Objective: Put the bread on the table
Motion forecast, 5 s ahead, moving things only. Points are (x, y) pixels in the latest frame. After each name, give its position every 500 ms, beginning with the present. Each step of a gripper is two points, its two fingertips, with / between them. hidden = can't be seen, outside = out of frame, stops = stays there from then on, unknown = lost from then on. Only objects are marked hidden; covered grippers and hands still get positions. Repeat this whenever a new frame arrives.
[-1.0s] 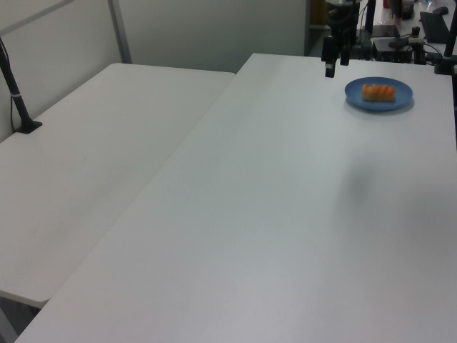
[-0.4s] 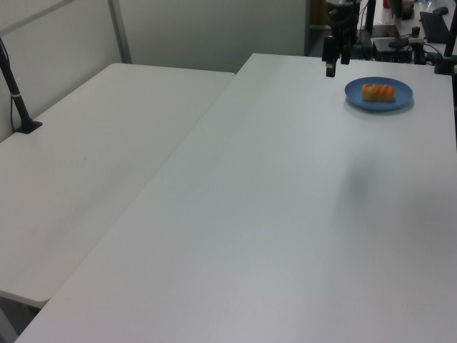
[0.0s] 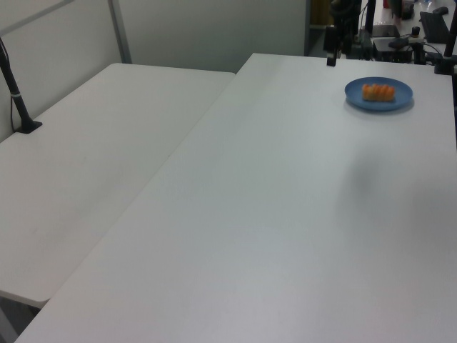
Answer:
golden bread roll: (378, 93) (378, 93) (378, 93) (378, 93) (378, 93) (378, 93) (379, 91) (378, 75) (360, 59) (332, 64) (324, 102)
gripper: (344, 55)/(331, 66) (367, 32)/(356, 43) (393, 34)/(386, 46) (387, 63)/(381, 78) (381, 81)/(376, 96) (380, 92)/(377, 101) (379, 94)/(378, 97) (380, 77)/(379, 78) (361, 60)/(360, 61) (333, 67)/(331, 68) (325, 106)/(324, 107)

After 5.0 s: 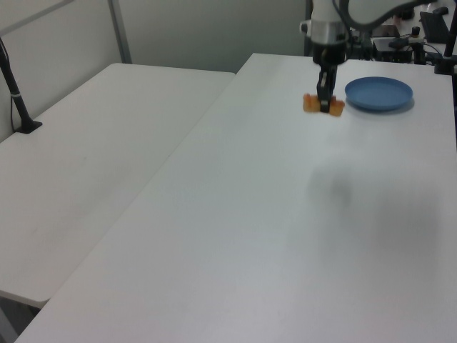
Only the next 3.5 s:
golden bread roll: (323, 105) (321, 158) (323, 166) (323, 164) (323, 168) stops
gripper: (325, 110)/(324, 112) (323, 162)/(323, 165) (326, 168)/(322, 178) (328, 164)/(321, 183) (328, 166)/(322, 185) (327, 164)/(321, 183) (321, 130)/(312, 150) (331, 90)/(317, 106)

